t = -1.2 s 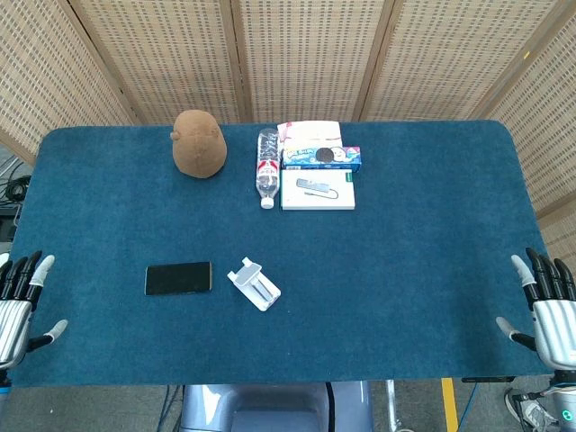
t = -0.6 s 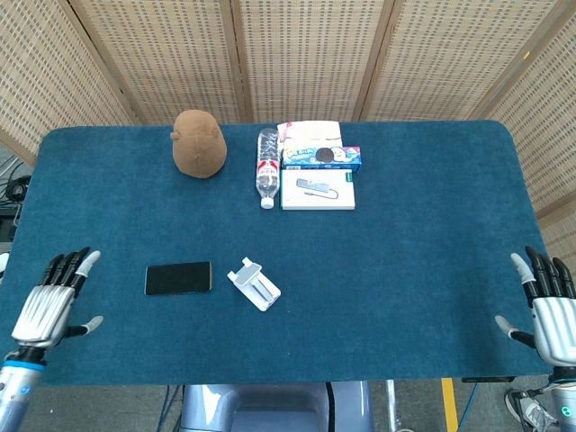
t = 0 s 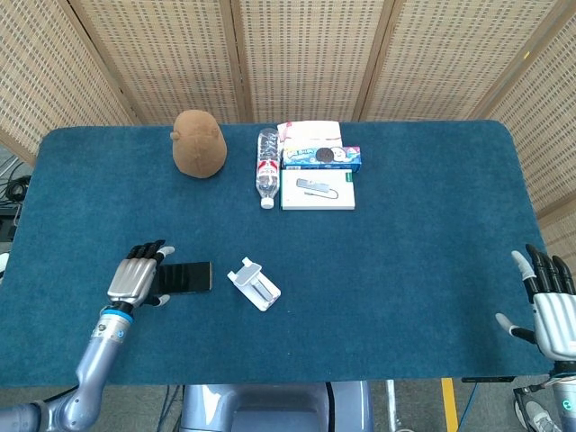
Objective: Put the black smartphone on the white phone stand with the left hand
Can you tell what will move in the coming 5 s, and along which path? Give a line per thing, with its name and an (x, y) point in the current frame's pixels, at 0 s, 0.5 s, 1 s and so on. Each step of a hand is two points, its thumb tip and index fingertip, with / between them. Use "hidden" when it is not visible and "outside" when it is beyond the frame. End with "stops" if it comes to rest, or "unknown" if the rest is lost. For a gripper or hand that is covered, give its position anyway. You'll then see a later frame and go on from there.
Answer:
black smartphone: (178, 278) (178, 278) (178, 278) (178, 278) (178, 278) (180, 277) (186, 272) (204, 269) (227, 274) (243, 278) (254, 279)
left robot hand: (167, 297)/(172, 248) (178, 297)/(182, 251) (180, 297)/(184, 254) (182, 296)/(185, 257) (183, 295)/(183, 261) (184, 295)/(182, 261) (189, 291)/(190, 255) (204, 288)/(210, 250) (221, 293)/(238, 256) (233, 296)/(258, 263) (243, 296)/(268, 264)
right robot hand: (498, 315)/(514, 253) (499, 316)/(516, 253) (499, 316)/(516, 253) (498, 316)/(516, 253) (498, 316)/(515, 253) (498, 316)/(515, 253) (498, 316)/(514, 253) (497, 314)/(511, 251) (501, 309)/(516, 247) (505, 305)/(520, 245) (497, 305)/(508, 245)

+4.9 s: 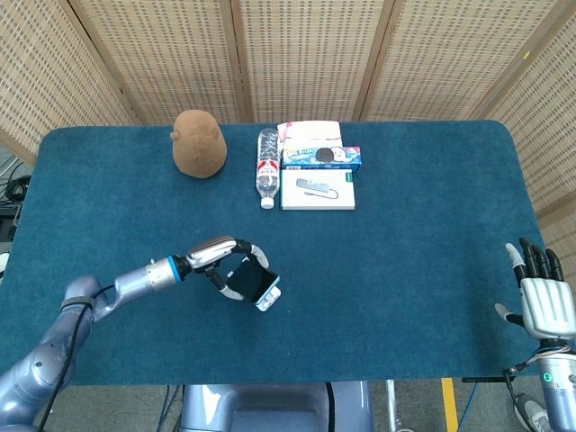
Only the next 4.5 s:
left robot hand: (241, 298)/(267, 266) (247, 292)/(271, 260) (244, 294)/(268, 262) (240, 296)/(262, 263) (240, 296)/(263, 262) (241, 294)/(263, 261) (240, 293)/(263, 255) (236, 291)/(262, 241) (224, 289)/(252, 228) (207, 279)/(235, 219)

